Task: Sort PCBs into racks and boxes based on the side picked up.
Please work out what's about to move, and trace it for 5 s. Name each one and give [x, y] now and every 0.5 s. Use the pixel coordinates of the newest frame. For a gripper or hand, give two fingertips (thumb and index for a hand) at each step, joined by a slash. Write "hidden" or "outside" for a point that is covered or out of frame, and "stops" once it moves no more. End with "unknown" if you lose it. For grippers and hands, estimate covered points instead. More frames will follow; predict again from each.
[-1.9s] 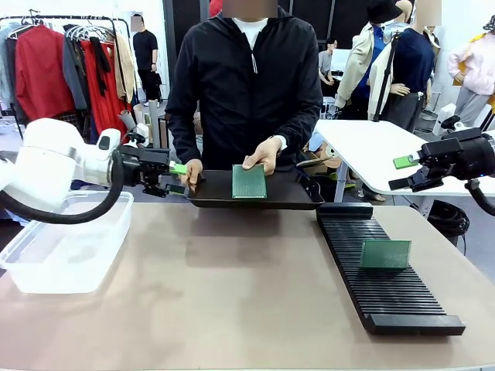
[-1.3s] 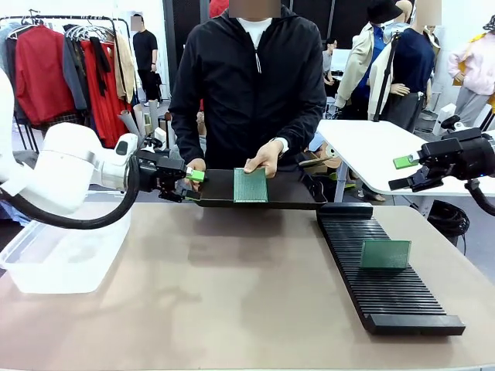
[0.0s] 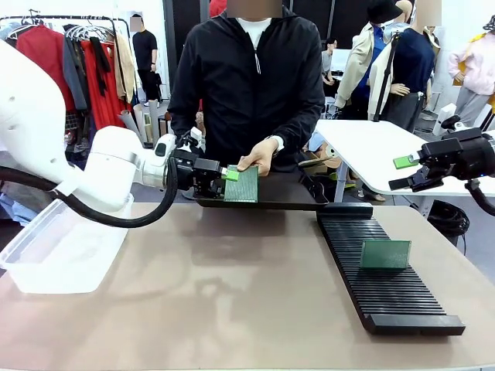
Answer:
green circuit board: [241, 184] [241, 185] [241, 184] [241, 182] [241, 180] [241, 180] [241, 180] [241, 180] [240, 178] [214, 160] [143, 162]
hand on the right: [238, 169]/[249, 173] [238, 169]/[249, 173] [239, 169]/[249, 173] [239, 165]/[250, 170] [240, 161]/[251, 168] [243, 157]/[253, 168] [253, 158]/[258, 173] [318, 174]/[319, 192] [317, 179]/[310, 191] [323, 182]/[314, 192] [326, 182]/[317, 193]
robot's left gripper: [238, 176]/[236, 190] [243, 178]/[240, 190] [245, 181]/[244, 186] [244, 180]/[244, 180] [244, 180]/[244, 181] [244, 180]/[244, 181] [244, 180]/[244, 181] [244, 180]/[244, 181] [243, 179]/[243, 179] [215, 161]/[215, 161] [144, 163]/[143, 164]

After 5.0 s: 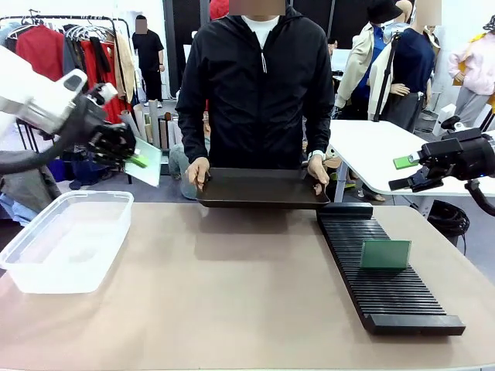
green circuit board: [143, 162] [87, 171] [83, 179] [79, 186] [80, 196] [85, 206] [85, 214] [86, 221] [87, 229] [89, 235] [90, 241]
robot's left gripper: [144, 163]/[143, 164] [93, 171]/[92, 171] [70, 172]/[68, 172] [67, 188]/[66, 188] [85, 197]/[84, 197] [86, 209]/[85, 210] [86, 218]/[86, 218] [86, 225]/[86, 225] [87, 232]/[87, 232] [92, 230]/[85, 234] [96, 226]/[77, 236]

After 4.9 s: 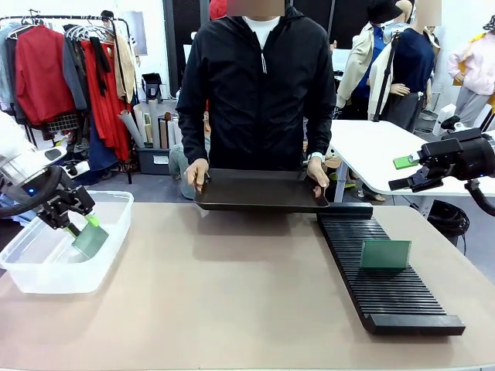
green circuit board: [90, 240] [89, 244] [88, 247] stops
robot's left gripper: [96, 228]/[80, 237] [92, 215]/[62, 228] [94, 211]/[62, 224] [94, 212]/[62, 225] [94, 212]/[62, 225] [94, 212]/[62, 225] [101, 187]/[73, 201] [103, 166]/[88, 183] [83, 164]/[81, 180] [86, 149]/[86, 173] [85, 151]/[86, 175]

